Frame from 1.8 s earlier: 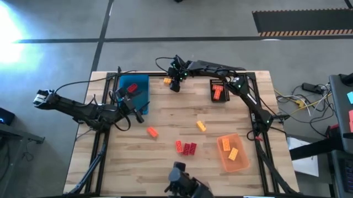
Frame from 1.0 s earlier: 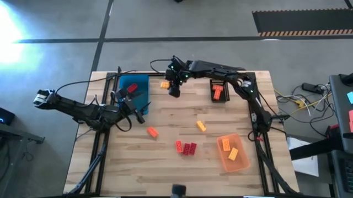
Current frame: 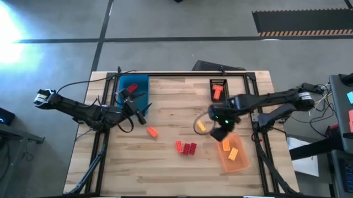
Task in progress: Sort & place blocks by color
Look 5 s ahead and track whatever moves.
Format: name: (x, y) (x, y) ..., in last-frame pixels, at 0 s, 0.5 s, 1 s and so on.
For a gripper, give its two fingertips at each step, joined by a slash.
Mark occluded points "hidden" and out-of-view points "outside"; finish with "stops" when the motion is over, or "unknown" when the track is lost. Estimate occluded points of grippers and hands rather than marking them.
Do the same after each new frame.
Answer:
orange brick: (152, 132) (152, 132) (152, 132) (152, 132) (152, 132) (152, 132) (152, 132) hidden hidden (174, 120) (175, 120)
robot's left gripper: (146, 93)/(151, 102) (146, 93)/(151, 102) (146, 93)/(151, 102) (146, 94)/(151, 102) (149, 98)/(153, 107) (155, 122)/(156, 131) (155, 130)/(151, 138) (156, 128)/(152, 136) (159, 126)/(158, 131) (175, 118)/(175, 123) (177, 118)/(178, 123)
robot's right gripper: (219, 139)/(221, 136) (235, 150)/(239, 148) (234, 149)/(240, 145) (217, 130)/(222, 126) (202, 120)/(207, 115) (203, 121)/(208, 115) (203, 119)/(207, 113) (203, 119)/(208, 113) (196, 123)/(199, 116) (186, 124)/(187, 116) (175, 127)/(177, 118)

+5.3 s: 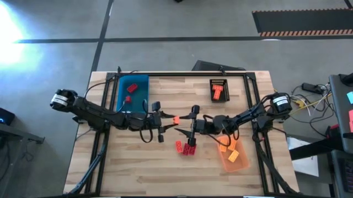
orange brick: (176, 120) (176, 118) (174, 116) (176, 122) (181, 118) (190, 103) hidden (220, 89) stops
robot's left gripper: (177, 119)/(178, 124) (176, 116)/(177, 121) (174, 114)/(176, 119) (178, 121)/(178, 127) (178, 121)/(179, 128) (166, 113)/(169, 121) (161, 112)/(164, 119) stops
robot's right gripper: (174, 126)/(176, 117) (174, 123)/(177, 114) (177, 119)/(180, 111) (173, 126)/(175, 117) (173, 125)/(173, 120) (179, 108)/(182, 104) (206, 83)/(210, 81) (216, 81)/(220, 80) (210, 82)/(218, 80) (197, 110)/(203, 105) (199, 131)/(204, 127)

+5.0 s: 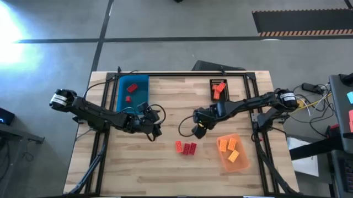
yellow brick: (201, 126) (201, 126) hidden hidden hidden hidden hidden hidden hidden (231, 152) (231, 152)
robot's left gripper: (161, 112)/(165, 120) (161, 112)/(165, 120) (161, 112)/(165, 120) (161, 112)/(165, 120) (161, 112)/(165, 120) (161, 112)/(165, 120) (161, 112)/(165, 120) (161, 112)/(165, 120) (161, 112)/(165, 120) (165, 118)/(167, 126) (167, 132)/(167, 141)
robot's right gripper: (199, 131)/(204, 127) (199, 129)/(204, 125) (198, 129)/(201, 127) (200, 128)/(202, 126) (215, 134)/(217, 133) (226, 152)/(229, 151) (232, 154)/(234, 153) (231, 154)/(235, 153) (229, 155)/(233, 153) (221, 145)/(224, 144) (212, 131)/(212, 131)

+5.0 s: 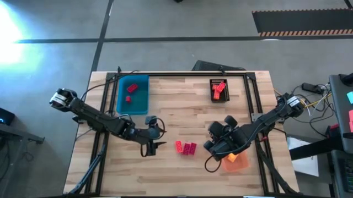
orange brick: (179, 147) (179, 147) (179, 147) (179, 147) (179, 147) (179, 147) (180, 147) (180, 144) (180, 136) (180, 129) (178, 124)
robot's left gripper: (167, 132)/(167, 141) (169, 135)/(168, 144) (173, 137)/(171, 147) (174, 142)/(171, 151) (174, 149)/(169, 156) (181, 146)/(175, 152) (184, 144)/(177, 149) (184, 143)/(178, 148) (181, 145)/(178, 147) (183, 131)/(180, 135) (176, 117)/(177, 122)
robot's right gripper: (212, 131)/(212, 131) (211, 127)/(211, 127) (194, 132)/(194, 131) (196, 122)/(196, 121) (200, 120)/(200, 119) (199, 120)/(199, 119) (199, 120)/(199, 120) (200, 120)/(200, 120) (200, 120)/(200, 120) (197, 121)/(197, 121) (186, 123)/(186, 122)

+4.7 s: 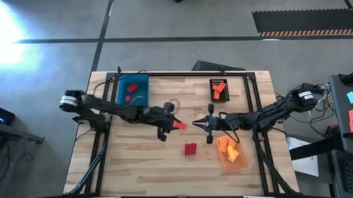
orange brick: (180, 125) (176, 124) (174, 122) (174, 122) (175, 121) hidden hidden hidden (223, 98) stops
robot's left gripper: (182, 124)/(180, 128) (175, 119)/(175, 124) (174, 120)/(174, 125) (174, 121)/(174, 126) (174, 119)/(174, 127) (166, 111)/(168, 120) (163, 108)/(167, 116) (163, 108)/(167, 116) (165, 114)/(168, 123) (166, 127)/(168, 136) (181, 146)/(181, 147)
robot's right gripper: (192, 123)/(192, 122) (182, 126)/(182, 123) (178, 129)/(179, 118) (176, 126)/(178, 115) (176, 125)/(177, 119) (192, 99)/(195, 96) (218, 89)/(223, 88) (213, 90)/(221, 87) (196, 121)/(200, 114) (197, 146)/(197, 139) (192, 141)/(192, 141)

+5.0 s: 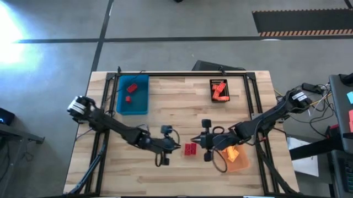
dark red brick: (188, 149) (188, 149) (181, 147) (175, 146) (175, 146) (175, 146) (175, 146) hidden hidden hidden hidden
robot's left gripper: (181, 146)/(181, 147) (190, 150)/(190, 150) (180, 146)/(180, 146) (168, 146)/(168, 146) (174, 148)/(174, 148) (174, 147)/(176, 149) (172, 142)/(179, 147) (172, 143)/(179, 147) (167, 135)/(170, 138) (145, 96)/(148, 99) (140, 89)/(143, 91)
robot's right gripper: (192, 141)/(192, 141) (194, 141)/(194, 141) (194, 141)/(194, 141) (195, 134)/(195, 134) (200, 124)/(200, 123) stops

